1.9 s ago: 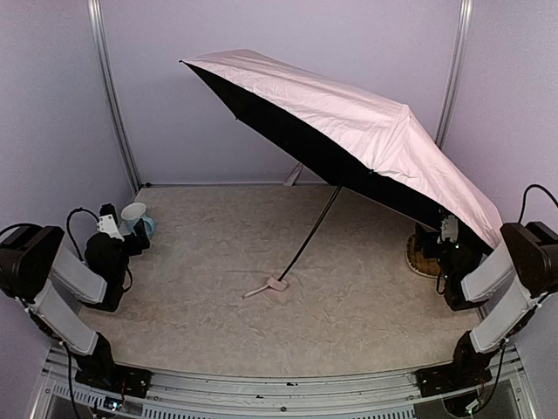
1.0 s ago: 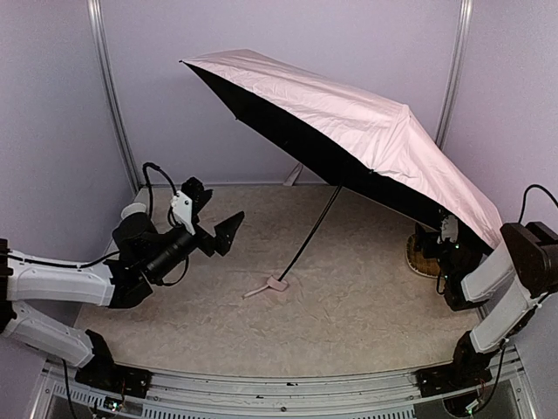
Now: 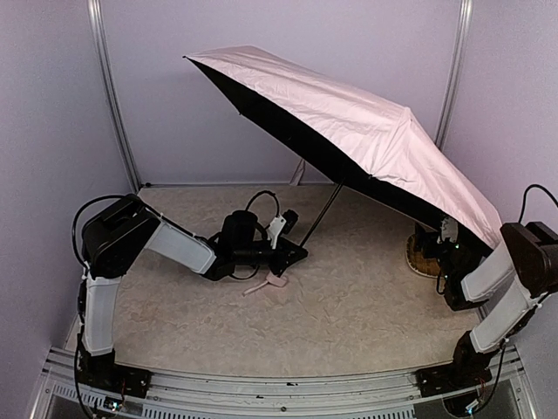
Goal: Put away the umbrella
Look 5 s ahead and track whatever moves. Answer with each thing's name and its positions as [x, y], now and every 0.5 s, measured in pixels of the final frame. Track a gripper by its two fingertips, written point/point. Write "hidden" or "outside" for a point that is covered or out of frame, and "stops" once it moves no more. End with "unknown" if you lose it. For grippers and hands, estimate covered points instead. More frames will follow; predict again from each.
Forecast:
pink umbrella with black lining: [346, 147] [354, 120] [349, 106] [339, 104] [332, 111] [323, 116] [312, 118] [311, 118] [312, 119] [311, 118] [310, 114]
robot's left gripper: [305, 252]/[306, 253] [310, 230]/[311, 231] [305, 223]/[307, 223] [303, 232]/[305, 232] [303, 237]/[305, 238] [295, 220]/[311, 231] [316, 235]/[321, 243] [317, 231]/[320, 235] [321, 236]/[321, 237] stops
robot's right gripper: [417, 224]/[447, 222] [397, 201]/[427, 194] [359, 151]/[375, 153] [335, 131]/[342, 139] [329, 126]/[329, 127] [319, 132]/[319, 133] [311, 129]/[311, 130] [309, 128]/[309, 128] [318, 118]/[317, 121] [321, 109]/[321, 113] [319, 109]/[321, 114]

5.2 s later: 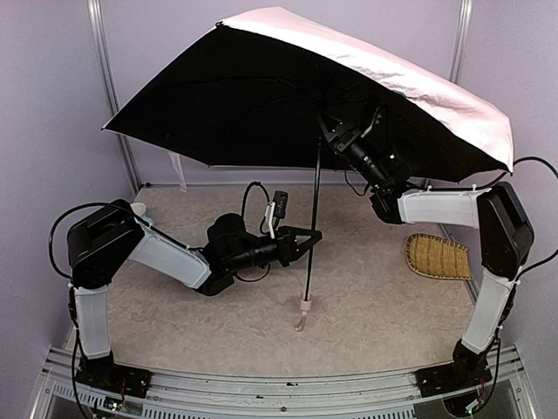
pink umbrella with black lining: [310, 112] [310, 120] [310, 121] [310, 121] [310, 121] [310, 121] [310, 122] [309, 124] [309, 131] [307, 142] [303, 145]
robot's right gripper: [319, 109]/[322, 115] [321, 112]/[325, 119] [319, 111]/[322, 116] [320, 117]/[322, 120] [322, 117]/[324, 119] [322, 117]/[324, 119] [324, 116]/[326, 118] [324, 115]/[325, 117] [323, 118]/[331, 123] [319, 122]/[335, 123] [315, 126]/[335, 126]

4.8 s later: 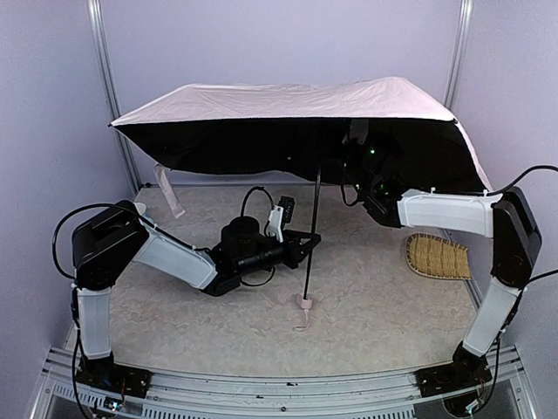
pink umbrella with black lining: [303, 145] [305, 144] [307, 161] [309, 178] [309, 183] [307, 173] [305, 168] [284, 191] [292, 196] [346, 134] [359, 138]
robot's left gripper: [318, 237]/[319, 237] [318, 237]/[319, 238] [307, 226]/[308, 227] [299, 225]/[300, 226] [294, 224]/[295, 225] [290, 225]/[291, 226] [288, 225]/[289, 226] [285, 200]/[286, 200] [279, 193]/[285, 198] [280, 245]/[286, 259] [230, 211]/[238, 231]
robot's right gripper: [318, 123]/[336, 123] [321, 129]/[329, 129] [303, 123]/[308, 123] [298, 132]/[302, 130] [296, 141]/[301, 139] [292, 147]/[297, 145] [293, 150]/[298, 148] [274, 196]/[279, 194] [297, 181]/[301, 179] [351, 111]/[355, 111] [368, 102]/[370, 98]

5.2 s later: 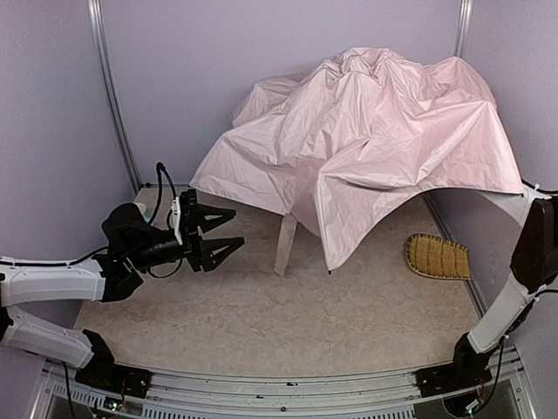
pink umbrella with black lining: [357, 148] [351, 154] [327, 187] [308, 246] [311, 251] [310, 236] [300, 231] [288, 221] [270, 201] [275, 271] [267, 237]
robot's left gripper: [234, 212]/[242, 238] [246, 214]/[252, 244] [221, 190]/[231, 223] [228, 194]/[240, 221] [218, 183]/[235, 206] [264, 181]/[276, 205] [282, 167]/[288, 179] [257, 158]/[266, 168] [246, 139]/[258, 147] [268, 224]/[278, 230] [247, 170]/[254, 180]
robot's right gripper: [362, 111]/[363, 107] [347, 114]/[349, 109] [346, 124]/[348, 120] [319, 252]/[322, 249] [309, 225]/[311, 220] [296, 217]/[298, 211] [285, 219]/[287, 210] [317, 240]/[328, 213] [338, 229]/[357, 206] [348, 230]/[371, 209] [360, 193]/[376, 154]

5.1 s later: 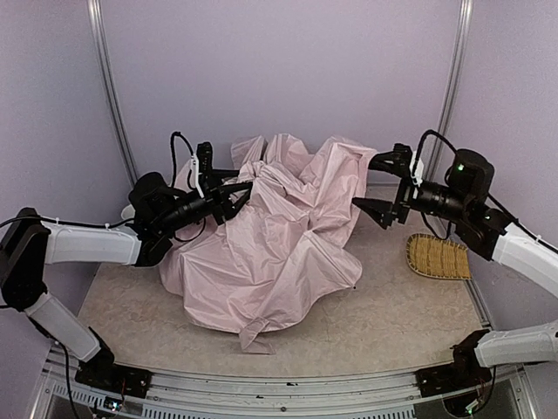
pink umbrella with black lining: [266, 234] [268, 252] [278, 248] [286, 251] [291, 254] [294, 255] [310, 256] [304, 247] [292, 237] [293, 234] [302, 213]
robot's left gripper: [250, 173]/[257, 183] [283, 193]/[285, 207] [300, 197]/[302, 210] [283, 190]/[291, 205] [255, 188]/[268, 205] [280, 192]/[292, 221] [296, 228]/[300, 244] [279, 233]/[280, 236] [275, 227]/[274, 230] [277, 223]/[277, 226] [276, 214]/[276, 221]
robot's right gripper: [353, 201]/[367, 160] [290, 254]/[291, 211] [287, 236]/[290, 219] [310, 218]/[311, 214] [320, 215]/[320, 214] [312, 220]/[313, 216] [304, 216]/[305, 211] [317, 221]/[323, 184] [334, 227]/[338, 210] [310, 238]/[310, 228] [307, 231]/[307, 225]

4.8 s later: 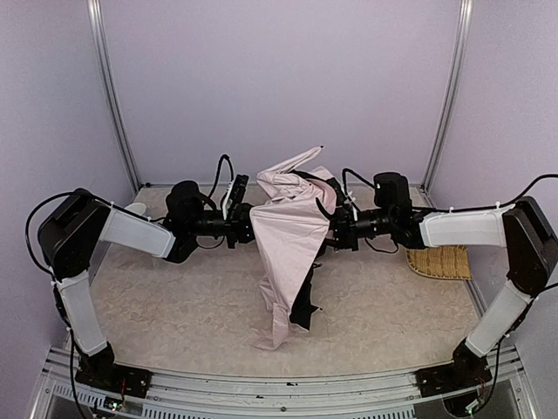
pink umbrella with black lining: [294, 231] [314, 189] [328, 145] [331, 125] [336, 121] [334, 141] [298, 207] [281, 252] [279, 274] [283, 274] [288, 274]
robot's left gripper: [277, 221]/[277, 225] [260, 183]/[269, 207] [270, 219]/[277, 252] [304, 243]/[303, 277] [305, 265]/[305, 266] [277, 236]/[277, 236] [284, 176]/[284, 176] [283, 197]/[283, 197] [256, 176]/[275, 193] [260, 191]/[276, 223] [298, 265]/[301, 289]
robot's right gripper: [308, 236]/[307, 231] [322, 206]/[322, 202] [341, 123]/[340, 117] [344, 110]/[343, 104] [345, 108]/[344, 101] [345, 133]/[341, 123] [316, 252]/[311, 242] [296, 307]/[294, 301] [298, 308]/[296, 303] [303, 302]/[302, 298] [302, 298]/[301, 296]

